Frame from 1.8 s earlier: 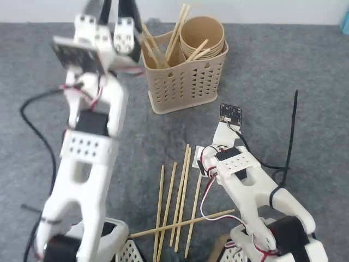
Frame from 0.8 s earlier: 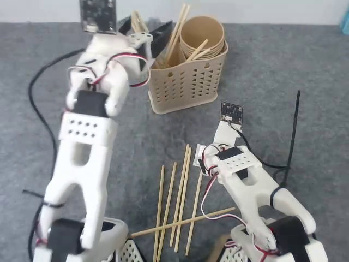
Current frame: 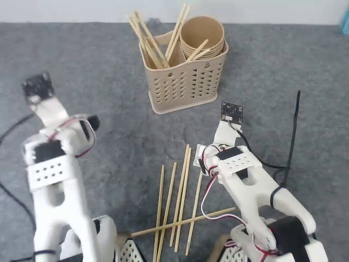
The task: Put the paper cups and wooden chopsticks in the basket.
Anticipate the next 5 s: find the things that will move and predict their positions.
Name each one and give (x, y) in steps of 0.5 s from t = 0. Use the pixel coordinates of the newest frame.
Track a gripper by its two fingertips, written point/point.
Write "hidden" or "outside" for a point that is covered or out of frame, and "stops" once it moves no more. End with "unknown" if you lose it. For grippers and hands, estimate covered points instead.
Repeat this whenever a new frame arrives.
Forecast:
wooden chopstick: (196, 204) (199, 190) (199, 122) (189, 46) (180, 36) (182, 56) (183, 62) stops
wooden chopstick: (183, 223) (189, 225) (194, 234) (195, 235) (195, 235) (195, 235) (195, 235) (195, 235) (195, 235) (188, 233) hidden
left gripper: (74, 123)/(97, 119) (87, 137)/(105, 133) (89, 138)/(103, 135) stops
right gripper: (200, 165)/(205, 166) (207, 149)/(212, 150) (204, 80)/(211, 80) (196, 13)/(202, 13) (176, 0)/(184, 0) (167, 9)/(185, 5) (173, 90)/(191, 82) (183, 188)/(196, 177) (199, 232)/(200, 218) (195, 240)/(192, 228) (193, 236)/(192, 231)

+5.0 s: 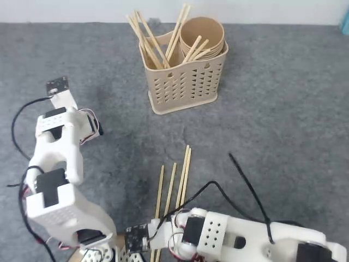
wooden chopstick: hidden (187, 205) (163, 144) (154, 128) (160, 69) (162, 35) (164, 34) (162, 50) stops
right gripper: (193, 236)/(192, 231) (182, 206)/(183, 201) (156, 144)/(162, 140) (148, 123)/(156, 120) (153, 66)/(163, 65) (156, 28)/(165, 27) (160, 29)/(167, 28) (170, 44)/(193, 41) (185, 144)/(203, 143) (182, 158)/(198, 158) (181, 163)/(194, 163)

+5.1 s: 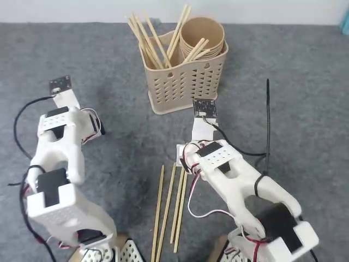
wooden chopstick: (183, 201) (183, 200) (189, 210) (186, 157) (178, 123) (177, 99) (176, 75) (174, 62) (173, 67) (172, 71) (172, 71)
right gripper: (181, 162)/(194, 162) (183, 160)/(193, 160) (191, 159)/(196, 160) (187, 118)/(195, 117) (190, 95)/(200, 94) (193, 62)/(204, 60) (195, 28)/(208, 27) (200, 9)/(218, 8) (208, 44)/(232, 43) (214, 118)/(237, 118) (220, 153)/(238, 154)

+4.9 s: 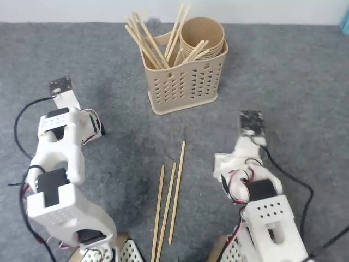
wooden chopstick: (158, 216) (158, 216) (158, 216) (158, 216) (158, 216) (149, 213) (127, 183) hidden (100, 25) (135, 34) (161, 54)
left gripper: (92, 137)/(105, 134) (93, 141)/(107, 139) (116, 147)/(131, 147) (145, 167)/(158, 170) (155, 171)/(165, 174) (149, 166)/(154, 167) (124, 124)/(129, 125) (90, 45)/(96, 44) (83, 1)/(89, 1) (116, 6)/(122, 5) (122, 21)/(157, 20)
right gripper: (217, 160)/(236, 160) (232, 127)/(250, 128) stops

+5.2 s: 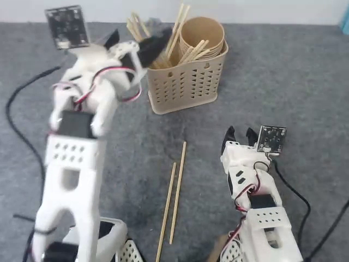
wooden chopstick: (166, 213) (166, 213) (166, 213) (166, 213) (166, 213) (166, 213) (166, 213) (165, 213) (164, 213) (158, 209) (151, 203)
wooden chopstick: (178, 193) (178, 193) (178, 193) (178, 193) (178, 193) (178, 193) (178, 193) (175, 193) (171, 193) (166, 191) (160, 188)
left gripper: (117, 29)/(171, 28) (133, 130)/(187, 130) (151, 168)/(193, 171) (155, 169)/(170, 171) (162, 173)/(176, 175) (164, 175)/(178, 178) (162, 175)/(177, 179) (163, 175)/(175, 178) (165, 174)/(173, 176) (162, 168)/(169, 170) (157, 161)/(164, 162)

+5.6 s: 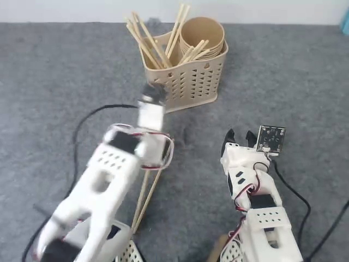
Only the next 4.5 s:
wooden chopstick: (142, 195) (129, 122) (111, 51) (139, 28) (150, 28) (143, 34) stops
left gripper: (152, 152)/(158, 153) (122, 92)/(130, 89) (96, 25)/(106, 23) (124, 2)/(131, 2) (139, 8)/(177, 9) (117, 64)/(162, 68) (142, 140)/(174, 143) (160, 151)/(173, 153) (164, 153)/(174, 156) (165, 157)/(170, 159)

